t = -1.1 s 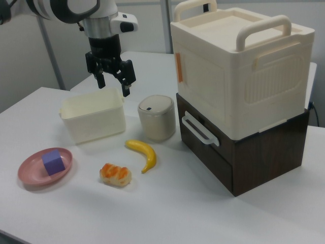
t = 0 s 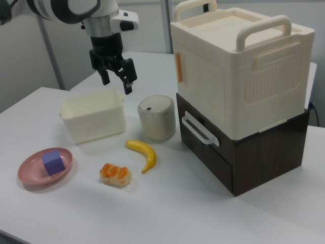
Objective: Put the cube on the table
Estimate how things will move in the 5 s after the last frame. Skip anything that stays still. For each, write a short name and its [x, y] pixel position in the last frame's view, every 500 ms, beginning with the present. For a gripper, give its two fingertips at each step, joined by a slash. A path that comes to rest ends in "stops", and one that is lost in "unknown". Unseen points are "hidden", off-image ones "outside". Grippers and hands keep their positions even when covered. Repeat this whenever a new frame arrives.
gripper: [129, 93]/[109, 85] [128, 94]/[111, 84] [131, 93]/[108, 86] [128, 96]/[105, 89] [117, 104]/[93, 99] [88, 117]/[67, 113] [69, 132]/[52, 129] [66, 155]/[52, 155] [63, 156]/[49, 156] [61, 150]/[47, 149] [52, 159]/[39, 157]

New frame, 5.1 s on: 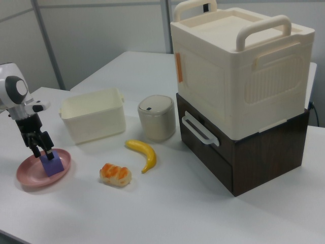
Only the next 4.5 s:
purple cube: [52, 164] [53, 165] [57, 157] [61, 150] [87, 150] [122, 153] [126, 154] stops
gripper: [52, 159]/[40, 157] [61, 160]/[50, 158] [61, 169]/[53, 167] [64, 162]/[59, 160] [95, 143]/[92, 139] [104, 141]/[99, 134] [119, 123]/[113, 115] [134, 105]/[117, 98] [157, 102]/[136, 90] [155, 90]/[133, 79]

